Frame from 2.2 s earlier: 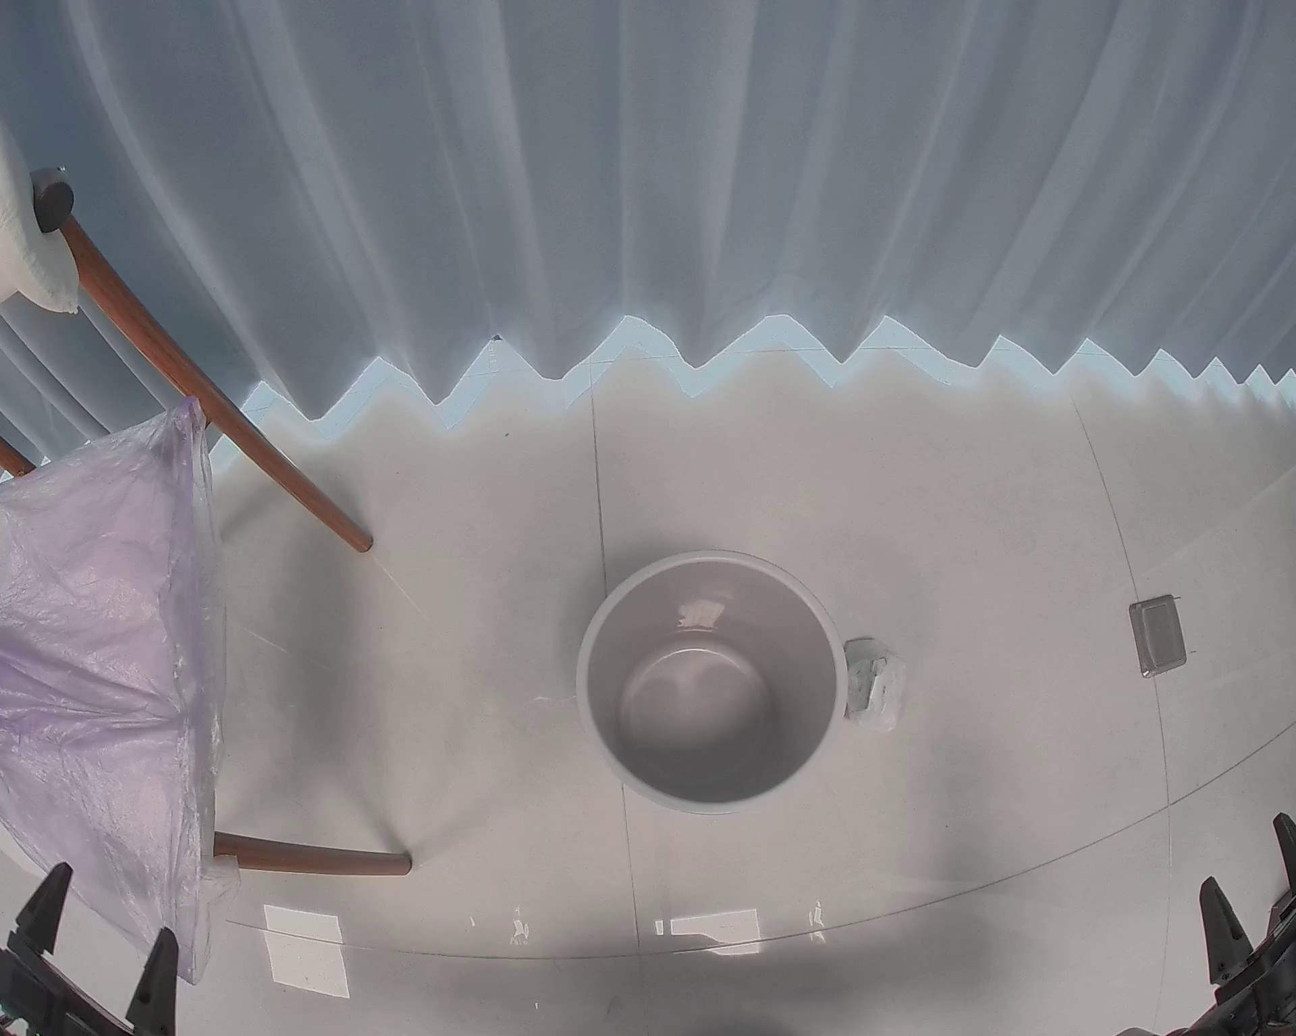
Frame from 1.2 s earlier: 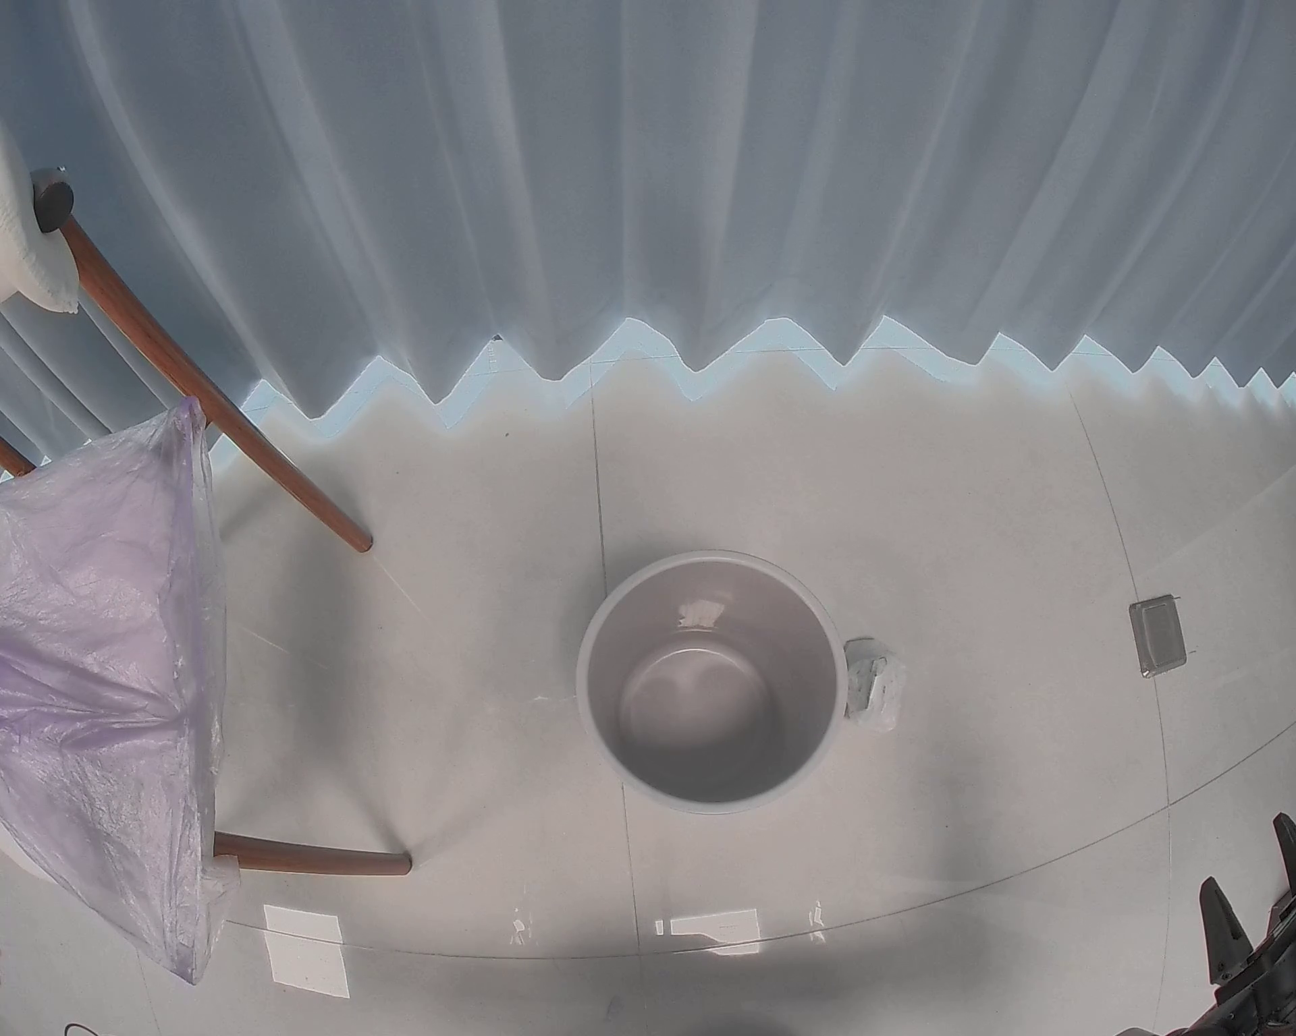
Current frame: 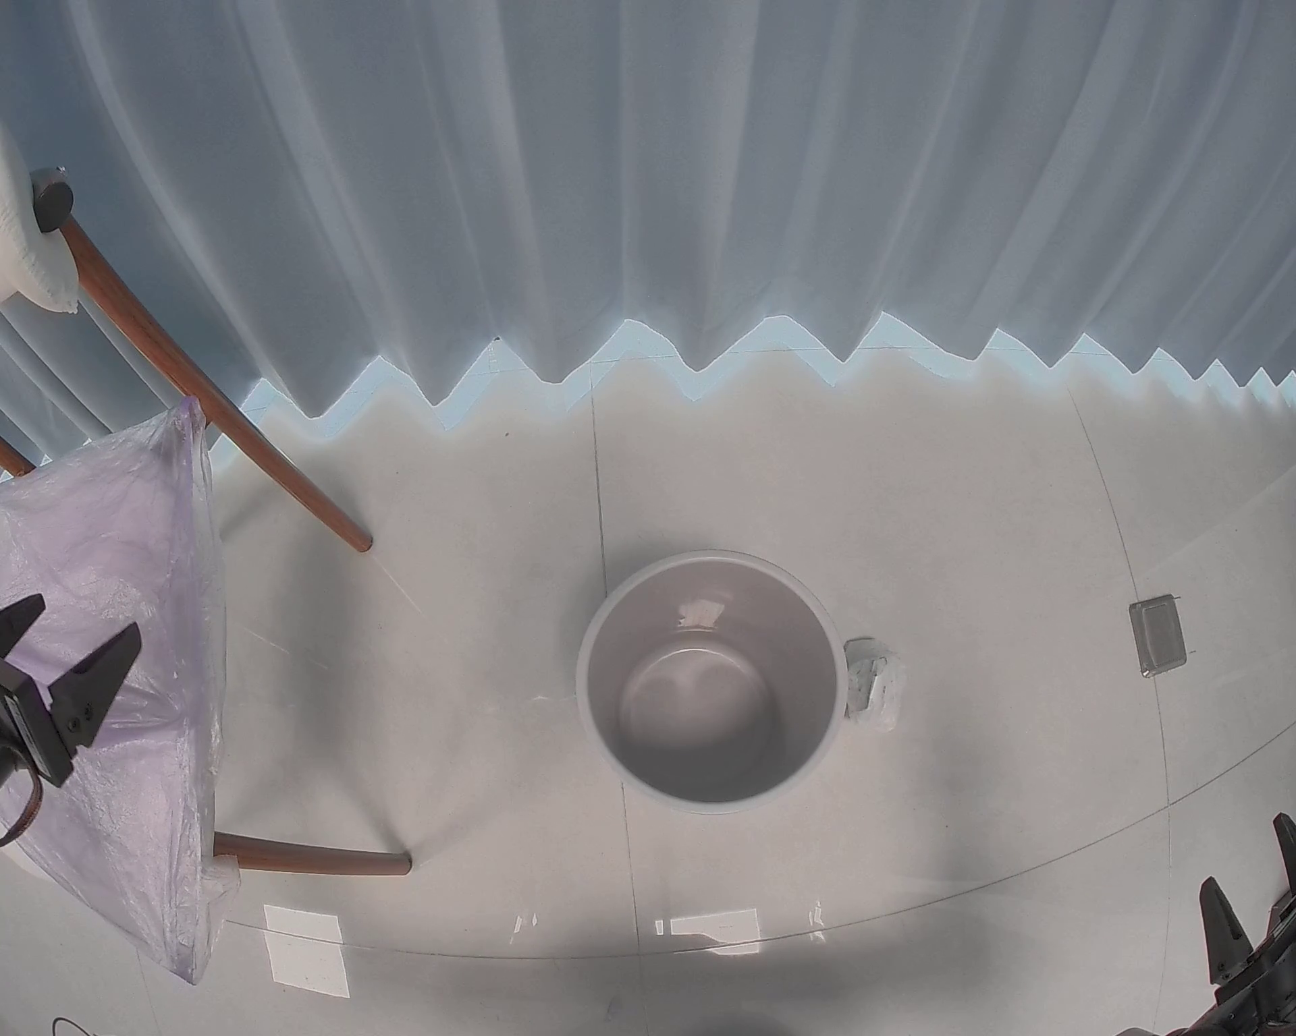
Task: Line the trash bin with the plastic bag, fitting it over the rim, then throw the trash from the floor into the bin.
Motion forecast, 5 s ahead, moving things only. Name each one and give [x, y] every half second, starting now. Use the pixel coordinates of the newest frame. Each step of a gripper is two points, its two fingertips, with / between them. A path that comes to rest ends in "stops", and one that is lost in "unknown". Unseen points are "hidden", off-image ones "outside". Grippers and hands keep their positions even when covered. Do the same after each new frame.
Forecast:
purple plastic bag: [105, 684] [105, 684] [105, 684] [105, 684] [105, 684] [107, 686] [105, 686] [108, 682] [133, 676] [170, 665] [251, 631]
robot's left gripper: [44, 602]/[135, 633] [81, 627]/[178, 653] [127, 595]/[235, 627] [186, 545]/[302, 598] [172, 548]/[281, 597] [177, 570]/[248, 602] [175, 578]/[180, 580] [132, 575]/[137, 576] [185, 549]/[189, 550] [229, 530]/[233, 531] [323, 479]/[327, 480]

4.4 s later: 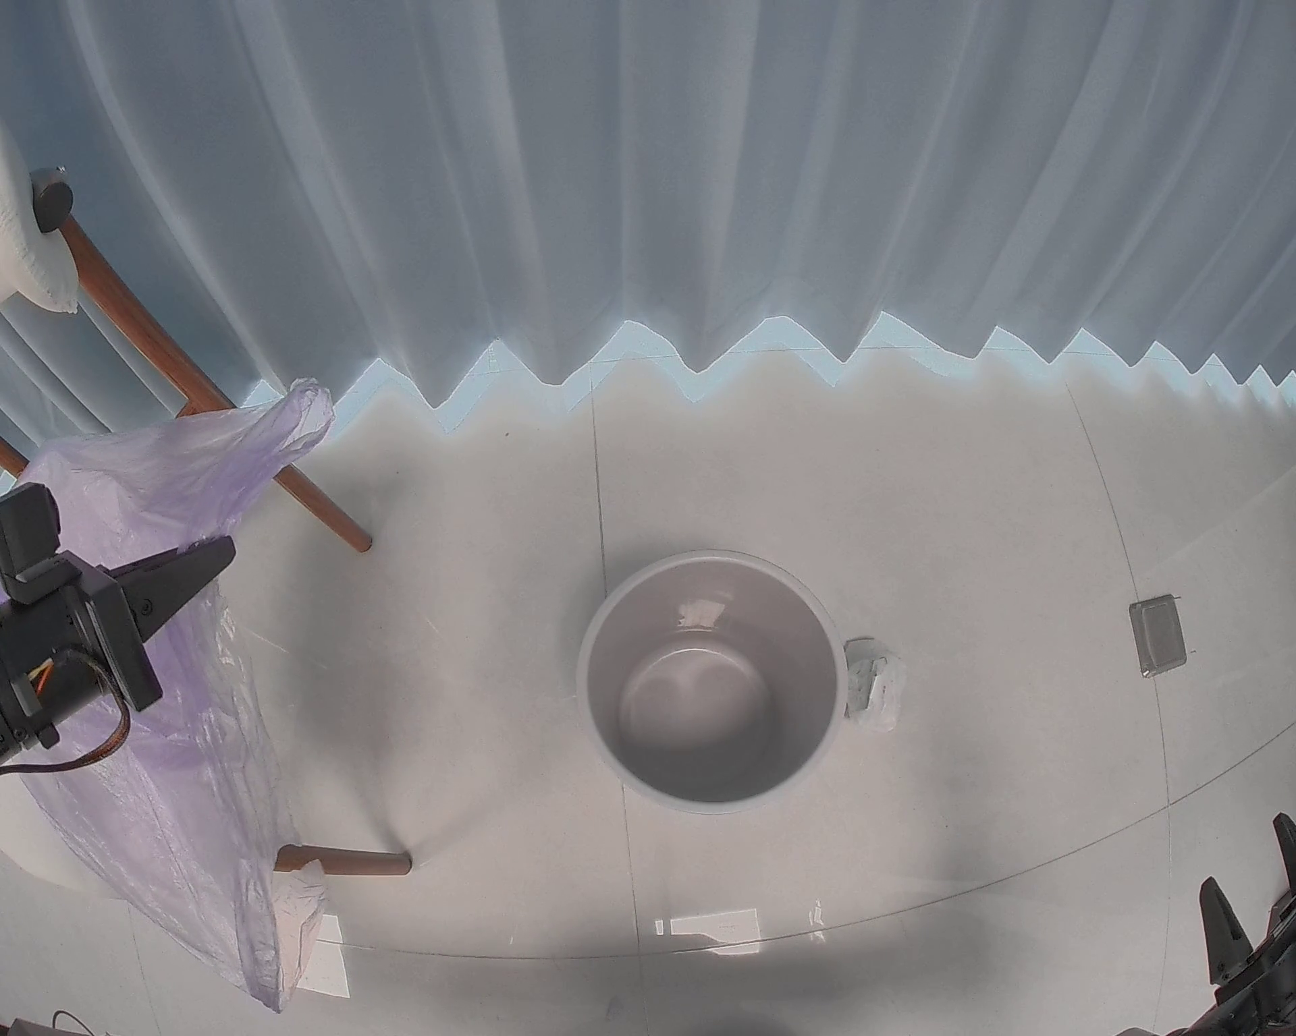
purple plastic bag: [154, 672] [235, 638] [316, 604] [436, 587] [582, 579] [698, 590] [742, 604] [753, 650] [721, 686] [682, 651] [675, 640]
robot's left gripper: [226, 546]/[230, 548] [303, 488]/[306, 489] [411, 419]/[415, 420] [562, 486]/[567, 488] [744, 442]/[751, 445] [796, 470]/[803, 473] [791, 508]/[799, 512] [841, 617]/[849, 624] [753, 651]/[759, 659] [641, 477]/[644, 481] [642, 488]/[645, 491]

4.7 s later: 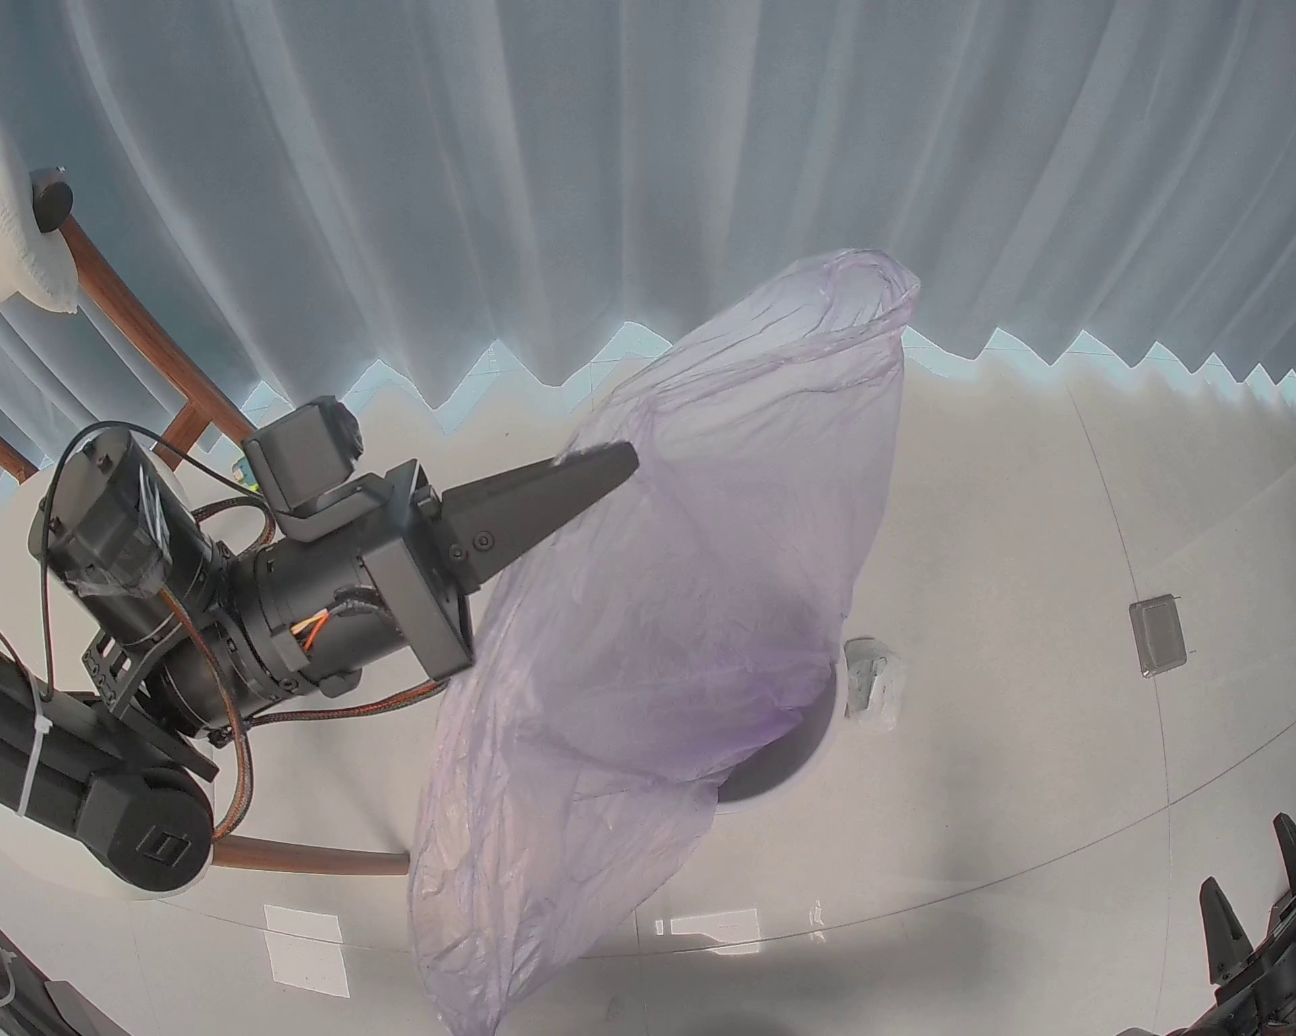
purple plastic bag: [672, 623] [676, 651] [680, 678] [697, 716] [707, 749] [714, 773] [718, 773] [721, 773] [721, 773] [708, 754] [702, 745]
robot's left gripper: [624, 455]/[627, 458] [664, 515]/[667, 517] [710, 570]/[714, 574] [725, 616]/[729, 619] [729, 652]/[733, 654] [727, 659]/[730, 661] [738, 637]/[743, 639] [725, 641]/[729, 644] [727, 635]/[732, 639] [727, 581]/[732, 585] [730, 560]/[735, 564]
robot's right gripper: [1204, 889]/[1271, 827] [1204, 889]/[1271, 827] [1204, 889]/[1271, 827] [1204, 889]/[1271, 827] [1204, 889]/[1271, 827] [1204, 889]/[1271, 827] [1197, 898]/[1268, 828] [1205, 894]/[1271, 821] outside outside/[1295, 545] [1085, 417]/[1100, 546]

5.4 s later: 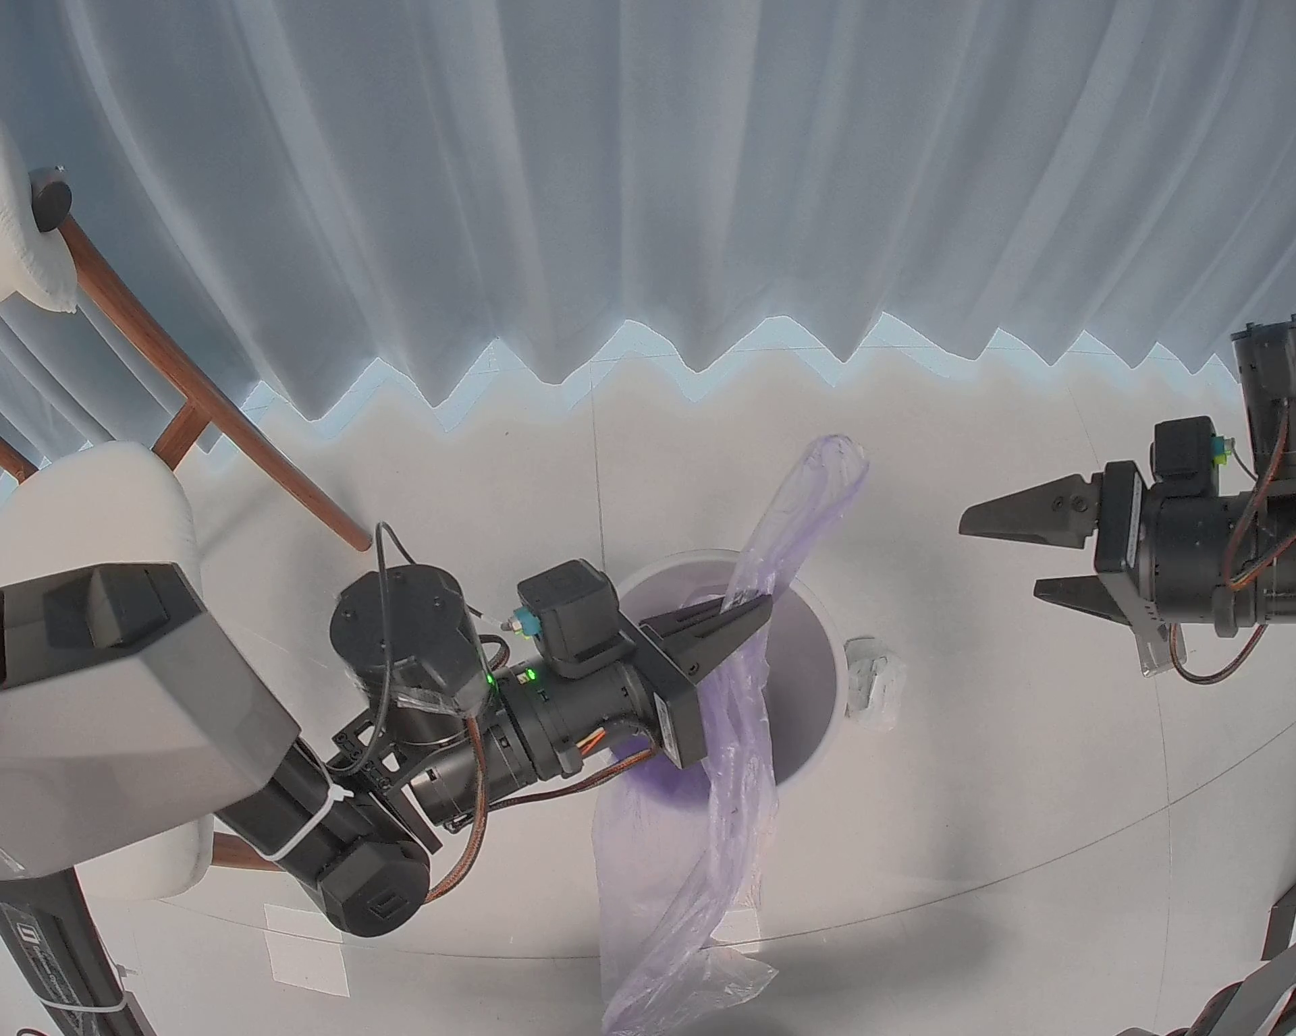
purple plastic bag: [709, 757] [729, 789] [731, 789] [731, 789] [731, 789] [733, 791] [741, 786] [748, 774] stops
robot's left gripper: [760, 600]/[766, 604] [785, 650]/[790, 654] [786, 652]/[791, 656] [790, 657]/[795, 661] [792, 659]/[797, 663] [792, 656]/[797, 660] [768, 646]/[810, 677] [720, 638]/[829, 716] [703, 708]/[802, 818] [683, 818]/[768, 938] [674, 859]/[756, 966]
robot's right gripper: [968, 535]/[1039, 601] [905, 521]/[988, 577] [873, 591]/[962, 633] [867, 579]/[955, 622] [845, 607]/[936, 645] [873, 627]/[879, 629] [873, 598]/[878, 600] [910, 549]/[914, 551] [911, 551]/[916, 553] [909, 555]/[914, 557] [906, 560]/[911, 563]

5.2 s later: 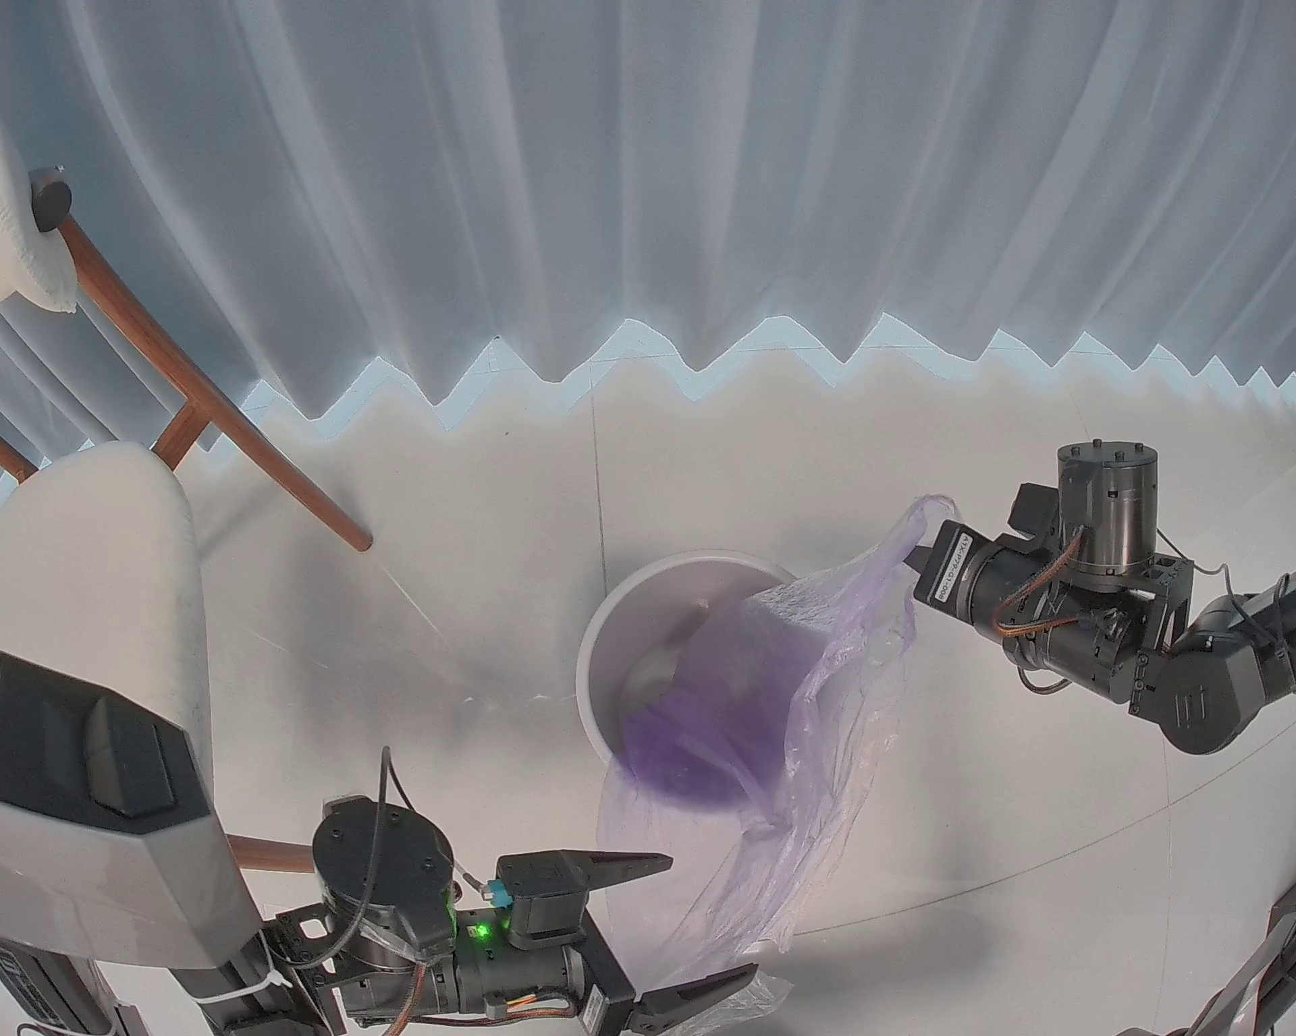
purple plastic bag: [753, 765] [753, 765] [755, 762] [759, 737] [744, 664] [720, 610] [725, 633] [723, 643] [713, 588] [715, 572] [715, 583]
robot's left gripper: [670, 864]/[751, 968] [634, 831]/[718, 924] [646, 838]/[721, 924] [693, 814]/[698, 818] [661, 642]/[665, 644] [627, 526]/[631, 527] [653, 588]/[657, 590] [654, 620]/[658, 621] [559, 540]/[563, 540] [550, 517]/[554, 517] [546, 544]/[550, 544]
robot's right gripper: [905, 562]/[909, 564] [905, 563]/[910, 565] [904, 564]/[909, 567] [903, 567]/[908, 569] [894, 531]/[899, 533] [896, 481]/[900, 484] [856, 553]/[860, 555] [827, 604]/[831, 606] [887, 548]/[890, 551] [888, 522]/[891, 525] [879, 554]/[883, 557]

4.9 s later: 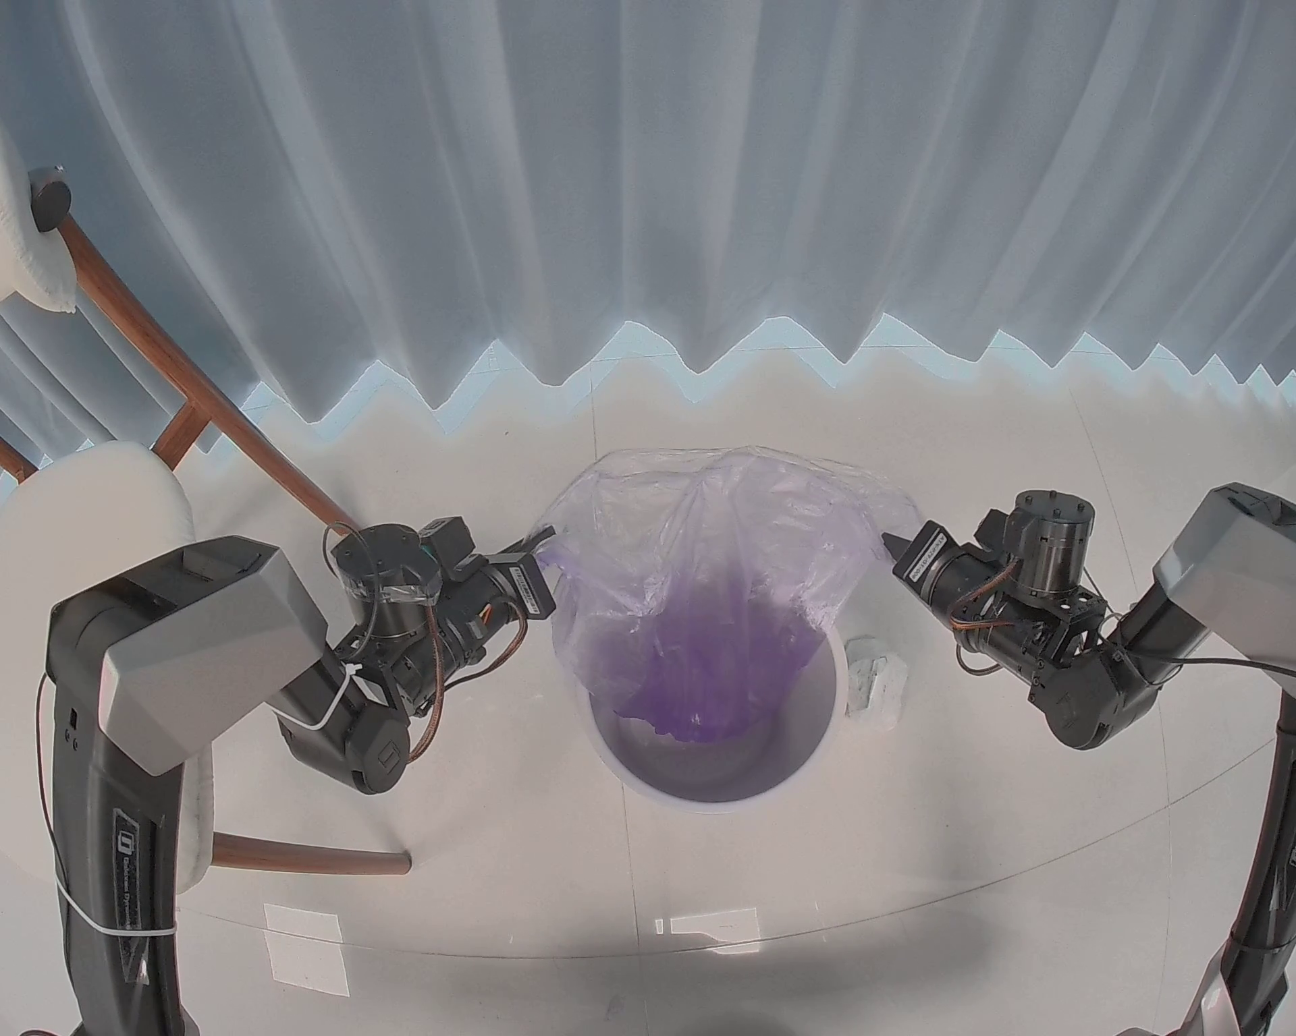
purple plastic bag: [715, 581] [715, 593] [709, 601] [706, 622] [704, 643] [703, 657] [704, 656] [706, 649] [703, 646] [697, 648] [692, 649]
robot's left gripper: [547, 536]/[551, 536] [545, 564]/[549, 564] [546, 594]/[550, 594] [543, 635]/[547, 635] [539, 696]/[543, 697] [524, 701]/[530, 703] [471, 679]/[547, 698] [445, 628]/[520, 646] [440, 588]/[514, 599] [479, 553]/[539, 522] [524, 594]/[581, 543]
robot's right gripper: [881, 547]/[884, 550] [878, 571]/[881, 574] [881, 590]/[884, 592] [889, 605]/[893, 608] [911, 618]/[914, 620] [912, 621]/[917, 624] [884, 580]/[946, 623] [880, 537]/[944, 583] [848, 520]/[913, 576] [808, 520]/[869, 595] [781, 541]/[845, 621]

